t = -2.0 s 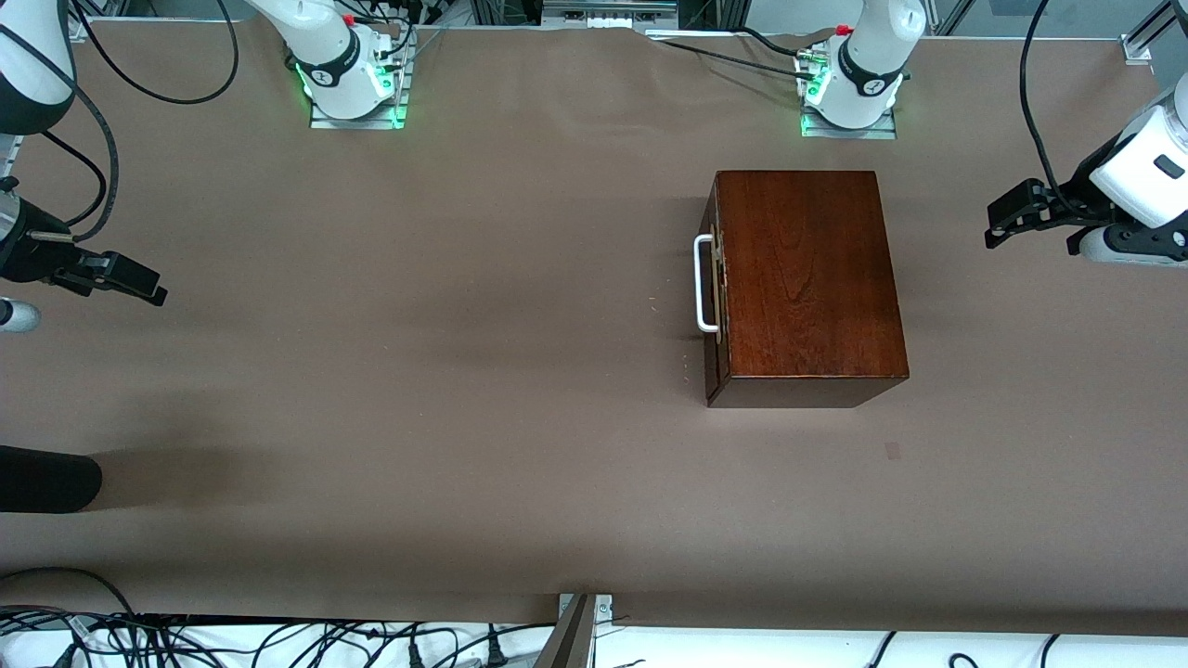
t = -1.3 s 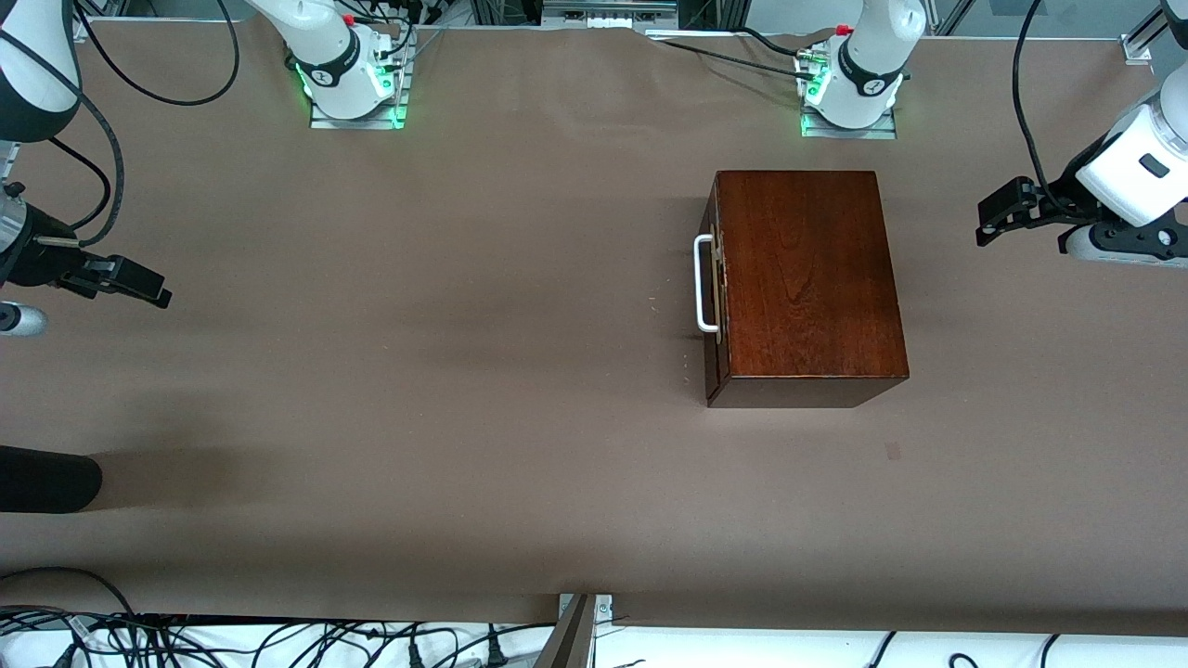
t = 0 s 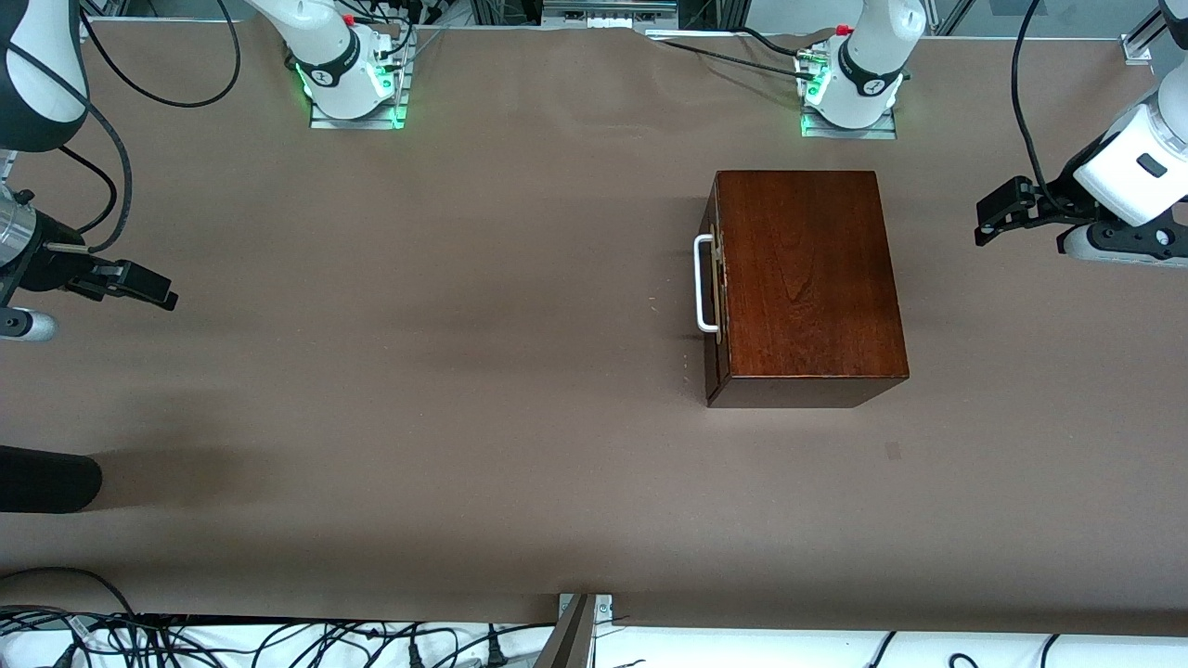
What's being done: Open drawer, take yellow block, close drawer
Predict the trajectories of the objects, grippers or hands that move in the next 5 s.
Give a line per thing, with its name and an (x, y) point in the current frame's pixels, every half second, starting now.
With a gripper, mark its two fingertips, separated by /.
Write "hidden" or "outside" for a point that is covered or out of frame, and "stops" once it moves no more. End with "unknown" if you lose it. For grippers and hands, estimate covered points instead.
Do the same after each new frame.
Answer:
robot's left gripper: (980, 237)/(1056, 244) (976, 237)/(1053, 244) (956, 241)/(1032, 249) (887, 245)/(962, 259) (731, 247)/(800, 259) (637, 256)/(695, 264) (647, 260)/(700, 268) (650, 268)/(701, 276) (650, 276)/(702, 285) stops

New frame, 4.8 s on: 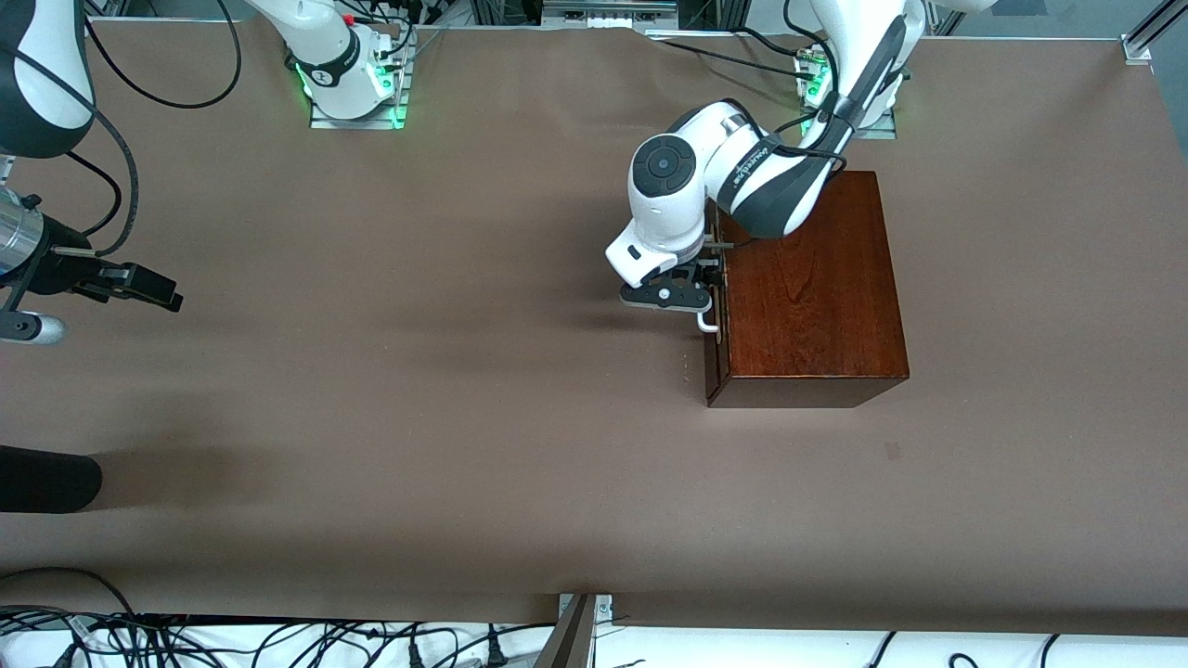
wooden drawer with white handle: (789, 286) (789, 286) (789, 286) (789, 286) (787, 286) (776, 286) (748, 286) (726, 286) (708, 286) (698, 286) (696, 286)
yellow block: hidden hidden hidden hidden hidden hidden (707, 267) (685, 266) (667, 265) (656, 265) (653, 265)
robot's left gripper: (649, 282)/(701, 287) (657, 278)/(710, 277) (647, 269)/(700, 267) (653, 276)/(705, 273) (649, 280)/(700, 277) (636, 274)/(687, 270) (606, 266)/(655, 263) (583, 263)/(632, 261) (563, 260)/(612, 258) (557, 257)/(606, 256) (568, 238)/(621, 237)

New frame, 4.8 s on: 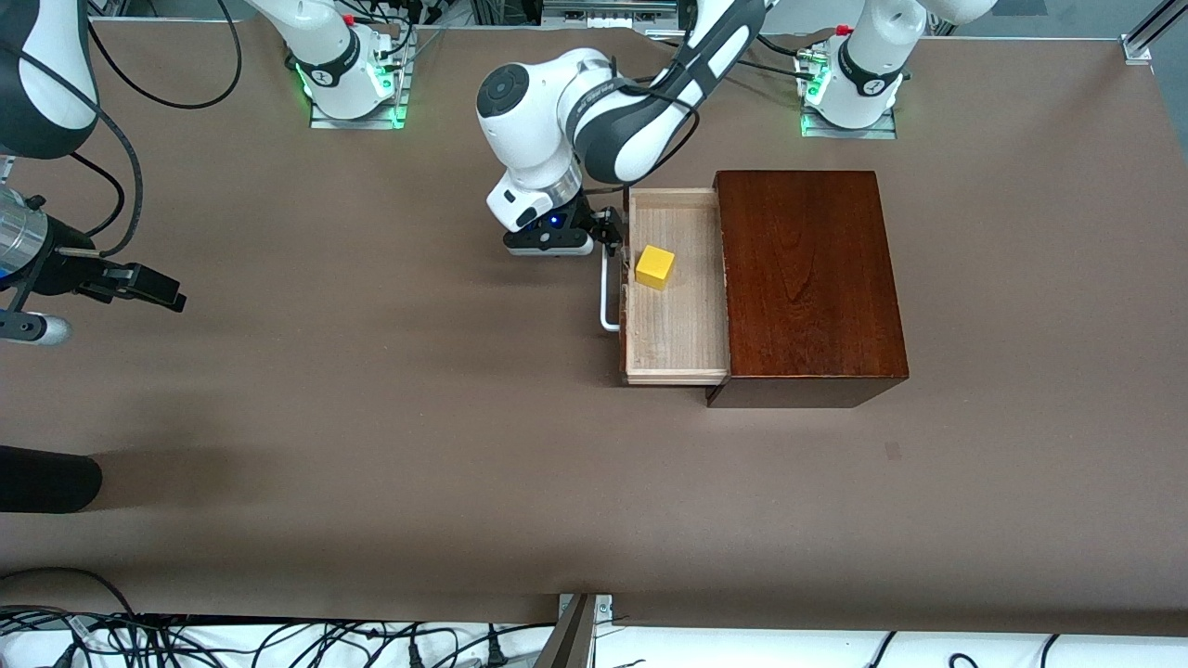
robot's left gripper: (561, 250)/(611, 250) (580, 232)/(638, 229) (709, 257)/(779, 254) (862, 244)/(936, 249) (929, 247)/(1001, 255) (947, 253)/(1020, 259) (963, 254)/(1036, 258) stops
robot's right gripper: (114, 296)/(179, 305) (139, 299)/(205, 304) (238, 298)/(306, 291) (343, 286)/(408, 269) (445, 272)/(504, 246) (552, 262)/(605, 228) (620, 260)/(661, 218) (649, 261)/(681, 218) (649, 266)/(674, 223) (645, 274)/(667, 231) (646, 281)/(667, 239)

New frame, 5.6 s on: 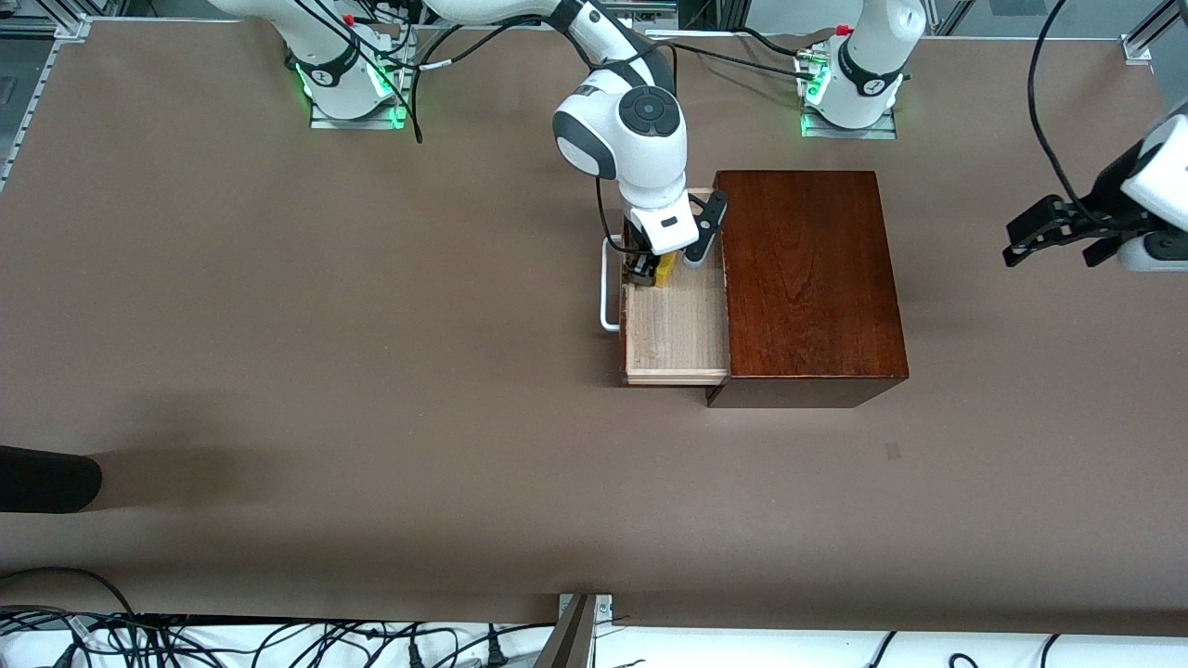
yellow block: (655, 265) (659, 264) (655, 254) (591, 278) (479, 283) (377, 296) (317, 311) (283, 317) (283, 320) (296, 324) (307, 325)
robot's left gripper: (1009, 259)/(1084, 258) (1013, 259)/(1089, 258) (1010, 260)/(1085, 260) (1002, 262)/(1077, 262) (961, 257)/(1035, 262) (854, 258)/(928, 266) (674, 229)/(740, 221) (554, 234)/(606, 212) (531, 246)/(554, 230) (565, 266)/(566, 266) (580, 276)/(580, 276)
robot's right gripper: (650, 283)/(662, 256) (655, 280)/(667, 256) (645, 269)/(658, 243) (578, 290)/(600, 262) (460, 315)/(490, 292) (352, 322)/(386, 306) (301, 317)/(334, 308) (267, 320)/(299, 317) (268, 323)/(298, 323) (287, 328)/(314, 327) (297, 328)/(323, 329)

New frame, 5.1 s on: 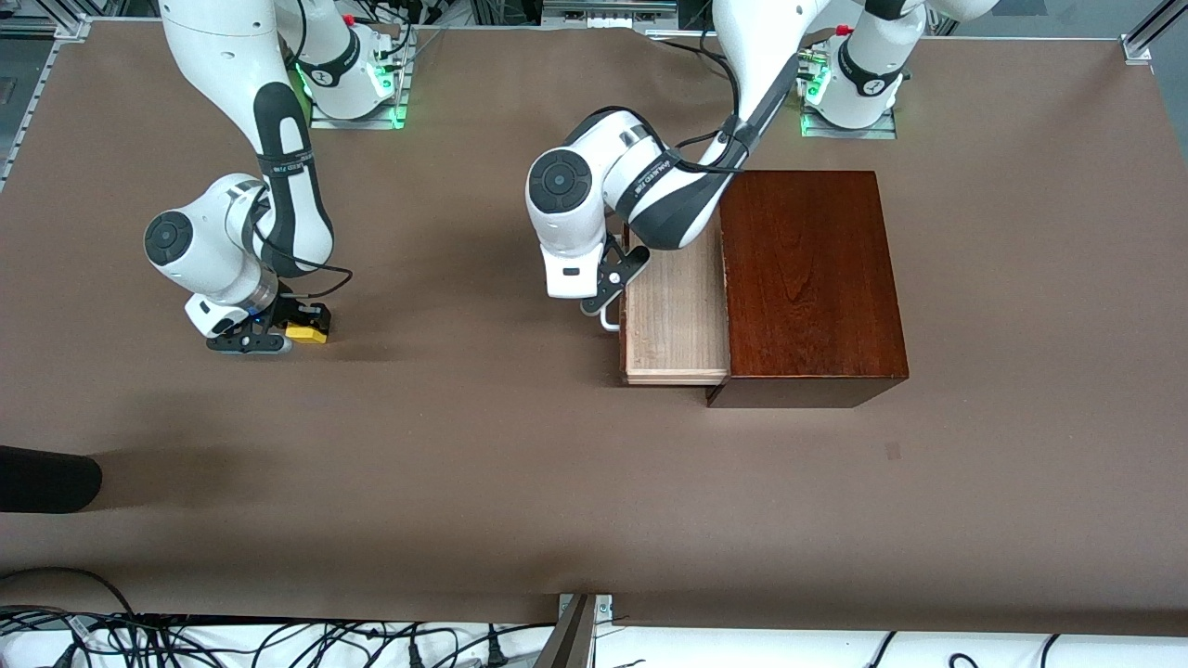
wooden drawer with white handle: (696, 286) (707, 288) (717, 288) (727, 288) (738, 288) (760, 287) (783, 286) stops
robot's left gripper: (582, 276)/(582, 276) (600, 282)/(600, 281) (634, 286)/(635, 286) (640, 285)/(641, 285) (655, 286)/(655, 285) (688, 284)/(688, 284) (708, 284)/(709, 284) (707, 290)/(708, 289) (689, 289)/(721, 270) (767, 274)/(831, 261) (885, 238)/(958, 240)
robot's right gripper: (298, 329)/(324, 329) (293, 333)/(336, 332) (266, 341)/(314, 335) (242, 351)/(295, 340) (235, 347)/(293, 336) (221, 337)/(281, 327) (167, 306)/(230, 300) (76, 268)/(145, 267) (61, 247)/(135, 251) (70, 249)/(144, 253) (71, 249)/(144, 254)

